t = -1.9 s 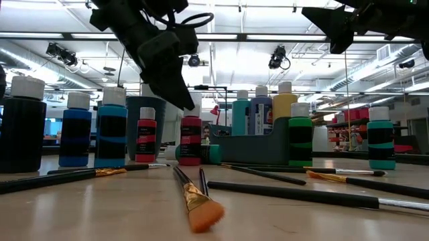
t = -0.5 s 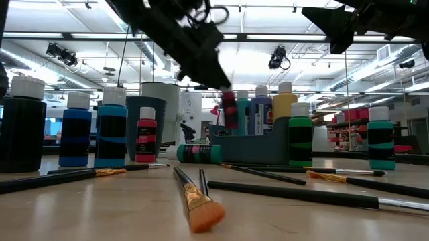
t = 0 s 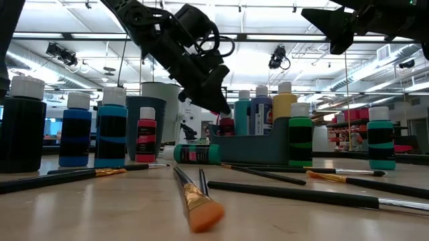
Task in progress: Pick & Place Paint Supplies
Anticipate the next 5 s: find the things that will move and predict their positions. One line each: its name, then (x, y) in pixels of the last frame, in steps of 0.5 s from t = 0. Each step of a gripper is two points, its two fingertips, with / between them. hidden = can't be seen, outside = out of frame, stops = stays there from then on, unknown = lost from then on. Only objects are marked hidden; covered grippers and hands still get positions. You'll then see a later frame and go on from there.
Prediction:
robot's left gripper: (223, 113)/(228, 112) (223, 116)/(229, 116) (225, 113)/(232, 113) (223, 95)/(230, 93) (173, 98)/(175, 95) (159, 100)/(162, 97) (148, 99)/(157, 92) (154, 90)/(166, 85) (131, 89)/(132, 80) (125, 90)/(126, 80) (120, 93)/(119, 85)
robot's right gripper: outside/(301, 13) outside/(301, 13) outside/(301, 13) outside/(300, 18) outside/(299, 20) outside/(300, 17) outside/(300, 17) outside/(302, 9) outside outside/(304, 1) outside/(303, 5)

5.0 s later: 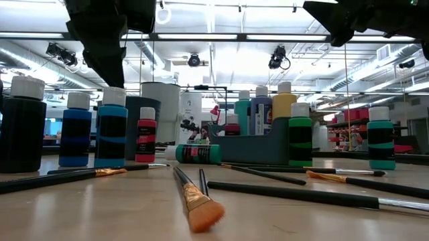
light blue paint bottle: (111, 128) (106, 133) (96, 151) (89, 151) (87, 151) (87, 151) (87, 151) (91, 151) (105, 151) (111, 151) (111, 151)
dark blue paint bottle: (76, 130) (76, 130) (60, 129) stops
green paint bottle: (300, 135) (300, 135) (300, 135) (300, 135) (300, 135) (300, 135) (300, 133) (286, 76) (302, 93) (301, 117) (292, 133)
robot's left gripper: (120, 93)/(119, 85) (115, 112)/(110, 106) (119, 110)/(115, 106) (156, 99)/(153, 97) (166, 96)/(162, 95) (168, 98)/(165, 97) (168, 98)/(165, 97) (168, 98)/(165, 97) (172, 95)/(170, 94) stops
robot's right gripper: outside/(303, 5) outside/(302, 7) outside/(302, 7) (306, 21)/(297, 35) (298, 75)/(291, 87) (281, 106)/(278, 111) (282, 106)/(280, 110) (277, 46)/(276, 54) (288, 70)/(290, 73) (287, 97)/(289, 98) (286, 113)/(289, 113)

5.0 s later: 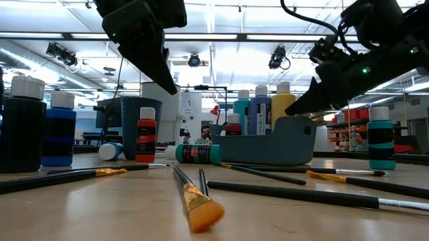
bright red paint bottle: (146, 135) (146, 135) (146, 135) (146, 135) (146, 135) (146, 135) (148, 135) (149, 135) (149, 135) (150, 135) (168, 120)
robot's left gripper: (175, 94)/(173, 92) (175, 94)/(173, 92) (185, 86)/(184, 83) (193, 105)/(191, 105) (165, 93)/(173, 87) (143, 108)/(155, 107) (145, 110)/(157, 110) (144, 109)/(156, 108) (146, 105)/(158, 104) (147, 117)/(159, 117) (152, 117)/(161, 116)
robot's right gripper: (286, 113)/(289, 113) (283, 103)/(286, 104) (296, 36)/(288, 48) (301, 18)/(290, 34) stops

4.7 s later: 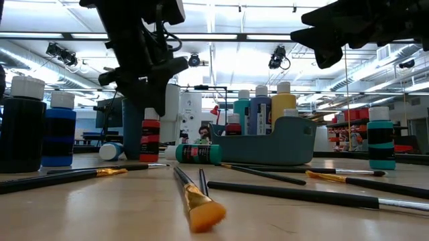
red paint bottle: (233, 134) (233, 134) (233, 134) (234, 134) (237, 134) (241, 134) stops
bright red paint bottle: (150, 135) (179, 109) (209, 83) (224, 104) (223, 117) (223, 132) (224, 135) stops
emerald green paint bottle: (194, 154) (207, 154) (221, 155) (225, 155) stops
robot's left gripper: (150, 116)/(162, 116) (158, 115)/(167, 115) (205, 63)/(213, 59) (222, 89)/(230, 86) (220, 101)/(227, 99) (220, 115)/(227, 115) (227, 106)/(236, 106) (221, 43)/(228, 39) (208, 46)/(212, 39) (218, 39)/(224, 32) (214, 56)/(221, 53)
robot's right gripper: (301, 20)/(291, 36) (301, 20)/(291, 36) (301, 20)/(291, 36) (301, 20)/(291, 36) (301, 22)/(291, 37) (302, 23)/(291, 38) (302, 24)/(291, 39) (300, 27)/(290, 44) (320, 21)/(304, 36) (362, 70)/(347, 78) (363, 104)/(352, 107)

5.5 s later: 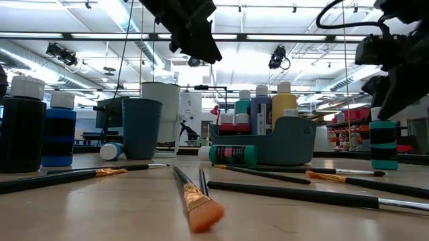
teal paint bottle: (383, 139) (346, 109) (308, 80) (285, 63) (302, 79) (308, 105) (304, 130) (302, 133) stops
robot's left gripper: (214, 62)/(221, 59) (215, 62)/(221, 59) (213, 65)/(218, 63) (200, 46)/(205, 45) (197, 45)/(202, 44) (197, 45)/(202, 45) (197, 45)/(202, 45) (197, 45)/(202, 44) (198, 46)/(203, 44) (209, 39)/(211, 30) (185, 50)/(180, 36)
robot's right gripper: (381, 119)/(370, 123) (387, 126)/(379, 129) (323, 13)/(313, 28) (276, 48)/(276, 56) (304, 66)/(303, 70) (302, 94)/(304, 95) (301, 121)/(303, 122) (292, 112)/(294, 111) (289, 61)/(289, 68) outside/(262, 17) (275, 19)/(267, 38)

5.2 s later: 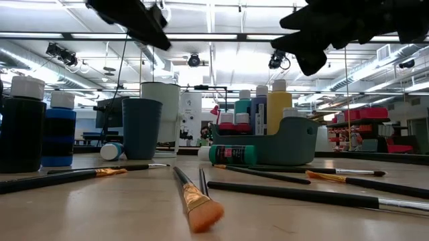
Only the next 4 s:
dark blue paint bottle: (60, 129) (60, 129) (60, 129) (60, 129) (63, 130) (109, 74) (173, 38) (235, 83) (240, 117)
robot's left gripper: (169, 47)/(156, 36) (135, 31)/(120, 19) (111, 54)/(95, 45) (91, 85)/(69, 77) (82, 111)/(63, 108) (110, 83)/(100, 80) (170, 20)/(166, 12) (237, 63)/(241, 60) (241, 104)/(247, 103)
robot's right gripper: (280, 27)/(271, 45) (282, 25)/(273, 44) (282, 26)/(273, 45) (281, 21)/(272, 41) (278, 6)/(269, 27) (277, 5)/(268, 27) (270, 17)/(265, 35) (272, 27)/(267, 44) (271, 32)/(267, 47)

